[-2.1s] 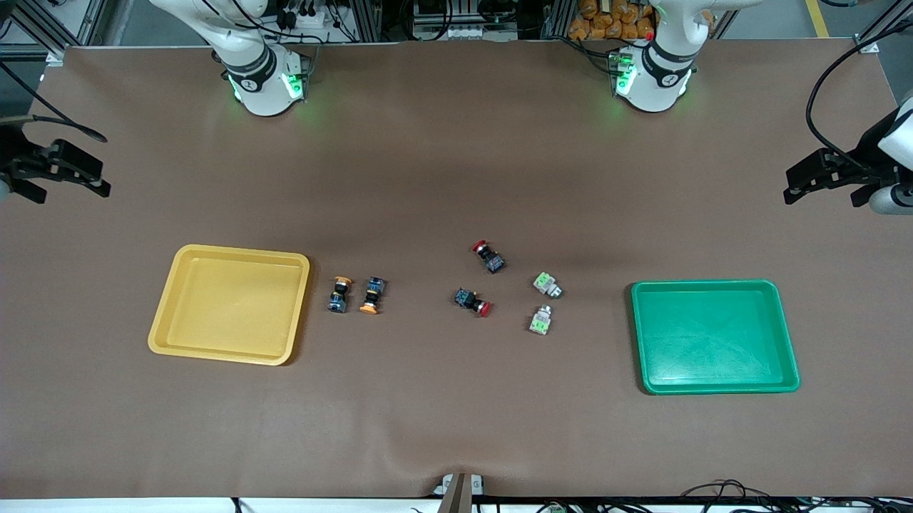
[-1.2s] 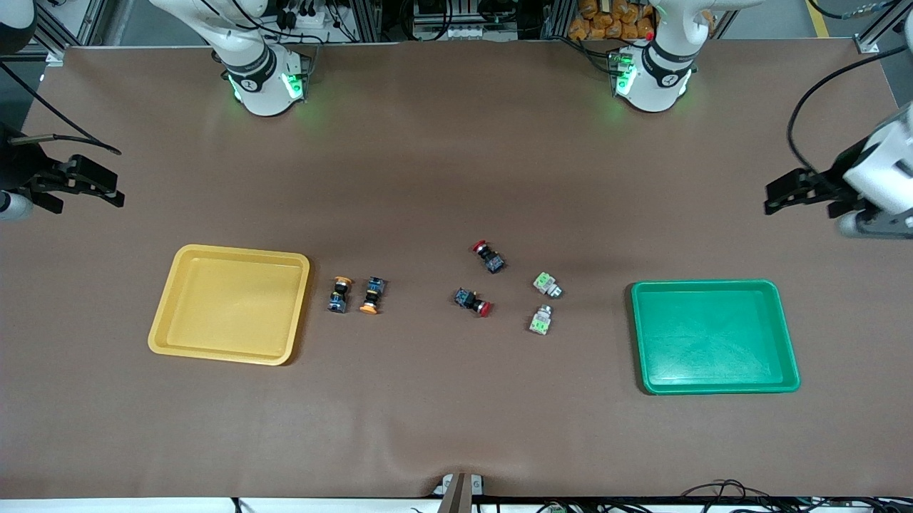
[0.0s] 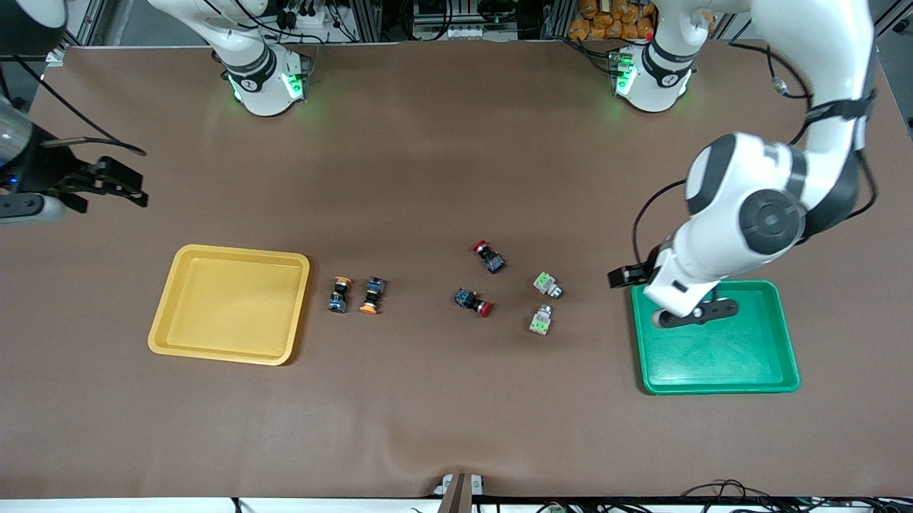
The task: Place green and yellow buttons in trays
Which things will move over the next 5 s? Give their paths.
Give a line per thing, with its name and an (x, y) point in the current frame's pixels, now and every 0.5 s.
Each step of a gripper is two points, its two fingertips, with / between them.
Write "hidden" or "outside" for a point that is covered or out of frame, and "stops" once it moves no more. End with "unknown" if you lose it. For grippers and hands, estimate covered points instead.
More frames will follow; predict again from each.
green and white button: (548, 285) (548, 285) (548, 285) (548, 285) hidden hidden hidden (562, 292) (626, 294) (679, 305) (695, 322)
robot's left gripper: (618, 283)/(662, 275) (582, 302)/(621, 288) (548, 305)/(581, 285) (537, 306)/(568, 285) (529, 298)/(560, 278) (532, 294)/(555, 279) (536, 292)/(549, 283) (557, 295)/(572, 286) (622, 299)/(639, 292) (681, 303)/(698, 299) (682, 319)/(699, 317)
robot's right gripper: (89, 207)/(144, 201) (145, 199)/(199, 196) (190, 196)/(243, 194) (234, 221)/(283, 218) (251, 236)/(299, 234) (277, 262)/(321, 261) (293, 273)/(333, 275) (306, 290)/(345, 290) (311, 292)/(348, 292) (319, 300)/(355, 301) (328, 299)/(362, 299)

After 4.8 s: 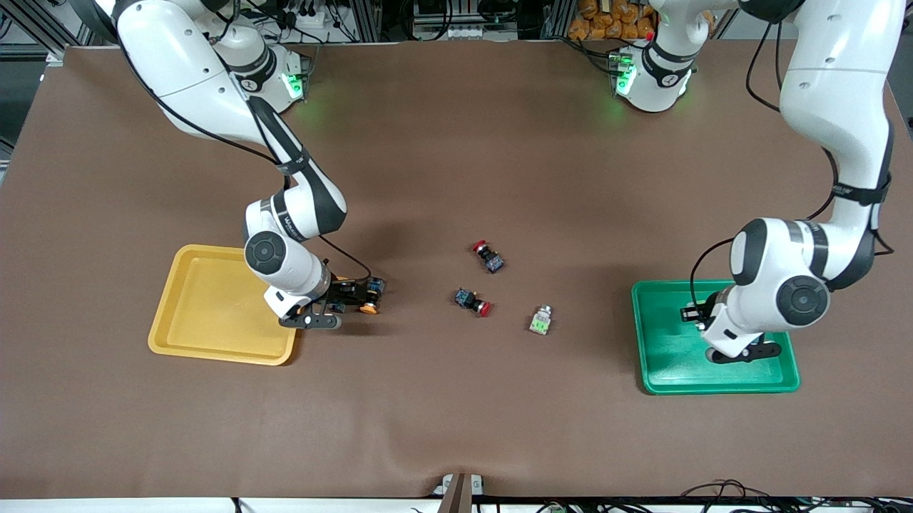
green and white button: (699, 318) (686, 331) (683, 332) hidden hidden (683, 332) (683, 332) (683, 332) (683, 332) hidden (683, 332)
green and white button: (541, 321) (541, 321) (541, 321) (541, 321) (541, 321) (541, 321) hidden hidden hidden (641, 339) (705, 340)
yellow-capped black button: (340, 295) (340, 295) (339, 295) (320, 291) (282, 294) (244, 296) (251, 300) (257, 303) stops
robot's left gripper: (688, 315)/(705, 313) (676, 328)/(696, 327) (666, 329)/(705, 328) (643, 331)/(684, 332) (580, 319)/(621, 322) (544, 310)/(584, 316) (525, 310)/(563, 317) (525, 315)/(549, 320) (554, 329)/(571, 332) (631, 337)/(650, 340) (703, 336)/(721, 342)
robot's right gripper: (325, 300)/(360, 300) (338, 302)/(355, 301) (337, 302)/(350, 302) (318, 298)/(331, 298) (255, 306)/(269, 303) (244, 305)/(257, 301) (256, 310)/(269, 307) (254, 313)/(273, 308) (243, 309)/(278, 299) (269, 298)/(305, 292) (324, 284)/(360, 284)

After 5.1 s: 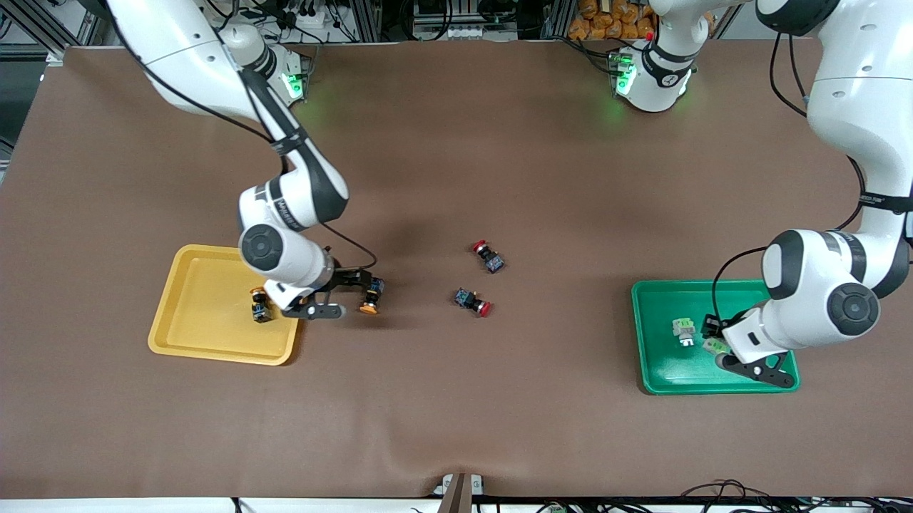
yellow-capped black button: (372, 295) (372, 295) (372, 295) (372, 295) (371, 295) (347, 294) (323, 292) (277, 299) (242, 304) (212, 302) (205, 302)
robot's left gripper: (707, 335)/(725, 341) (706, 334)/(723, 341) (705, 332)/(730, 344) (707, 338)/(745, 357) (705, 345)/(747, 367) (671, 316)/(718, 336) (734, 270)/(787, 274) (790, 216)/(847, 215) (825, 160)/(887, 153) stops
robot's right gripper: (330, 282)/(366, 283) (359, 276)/(395, 279) (367, 279)/(395, 281) (373, 280)/(393, 282) (377, 281)/(389, 282) (369, 269)/(382, 271) (337, 275)/(351, 275) (274, 286)/(288, 284) (243, 290)/(256, 286) (204, 282)/(218, 279) (202, 284)/(215, 280)

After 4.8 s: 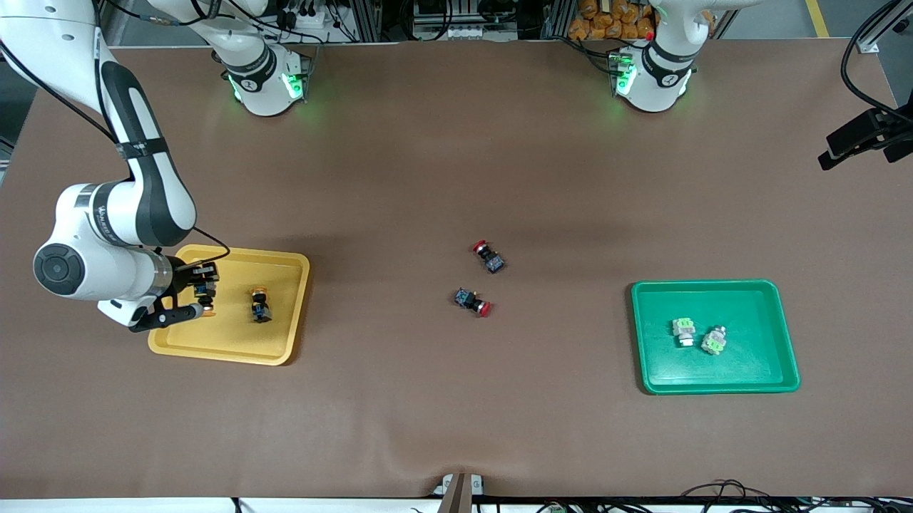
yellow-capped black button: (204, 299) (208, 306) (219, 312) (226, 317) (230, 318) stops
robot's left gripper: (824, 166)/(884, 158) (822, 169)/(882, 161) (820, 172)/(880, 164) (815, 176)/(874, 168) (815, 176)/(873, 168) (811, 179)/(869, 171) (810, 179)/(868, 172) (810, 179)/(869, 172) (807, 179)/(865, 172) (801, 180)/(859, 173) (794, 179)/(852, 174)
robot's right gripper: (202, 281)/(216, 277) (205, 291)/(219, 287) (219, 300)/(233, 296) (223, 304)/(236, 300) (221, 304)/(237, 300) (210, 307)/(246, 296) (203, 300)/(241, 288) (180, 303)/(222, 290) (166, 298)/(210, 285) (128, 274)/(179, 260) (97, 234)/(155, 220)

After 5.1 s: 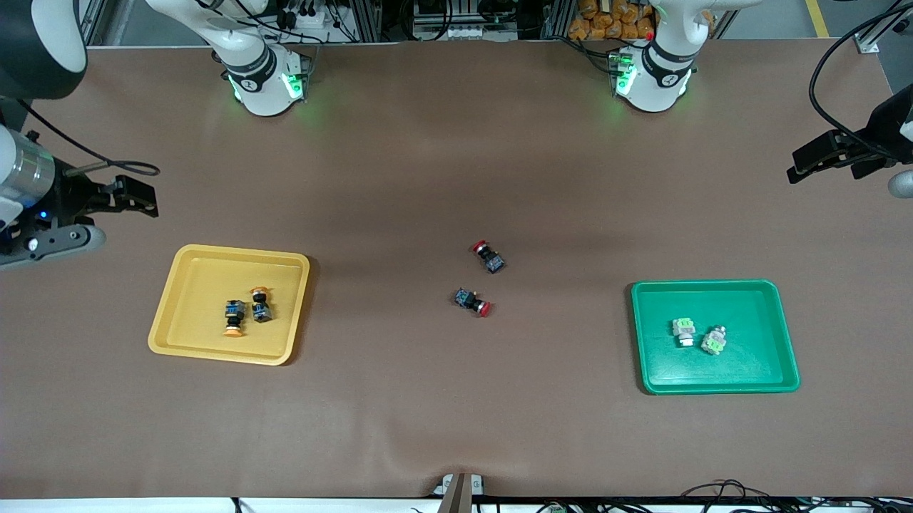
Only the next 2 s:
robot's right gripper: (97, 226)/(154, 211) (93, 184)/(153, 172) (96, 177)/(156, 165) (94, 177)/(154, 166) (75, 177)/(134, 169)

